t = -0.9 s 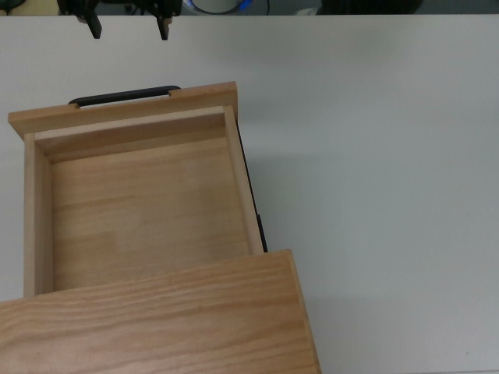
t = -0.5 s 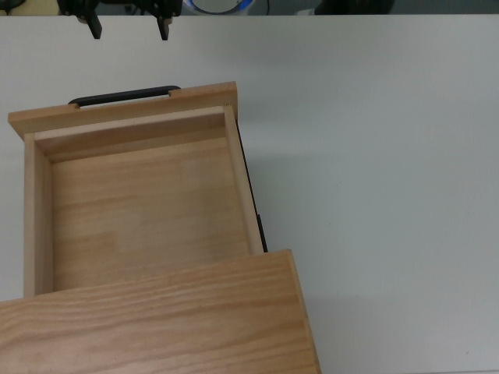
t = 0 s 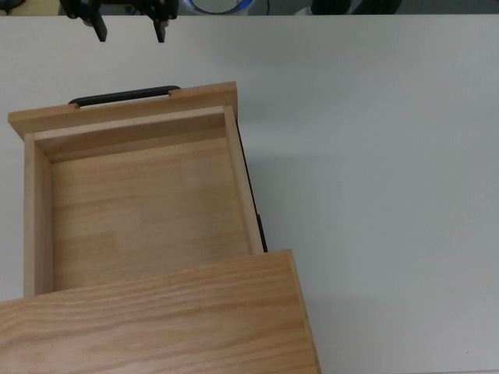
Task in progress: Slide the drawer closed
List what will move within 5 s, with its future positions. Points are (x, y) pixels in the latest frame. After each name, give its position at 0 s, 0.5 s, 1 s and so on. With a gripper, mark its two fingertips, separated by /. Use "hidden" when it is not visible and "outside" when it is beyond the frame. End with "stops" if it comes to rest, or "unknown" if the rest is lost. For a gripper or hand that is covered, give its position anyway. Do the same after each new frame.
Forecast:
wooden drawer with black handle: (135, 193) (135, 193) (135, 193) (135, 196) (138, 232) (143, 278) (148, 316) (151, 350) (153, 369) stops
gripper: (102, 40)/(159, 42) (123, 48)/(145, 48) (130, 57)/(131, 57) (140, 95)/(140, 95) (135, 136)/(135, 136) (133, 183)/(133, 183) (153, 232)/(154, 232) (160, 252)/(161, 252) (165, 261)/(166, 261) (147, 220)/(147, 221) (157, 128)/(158, 128)

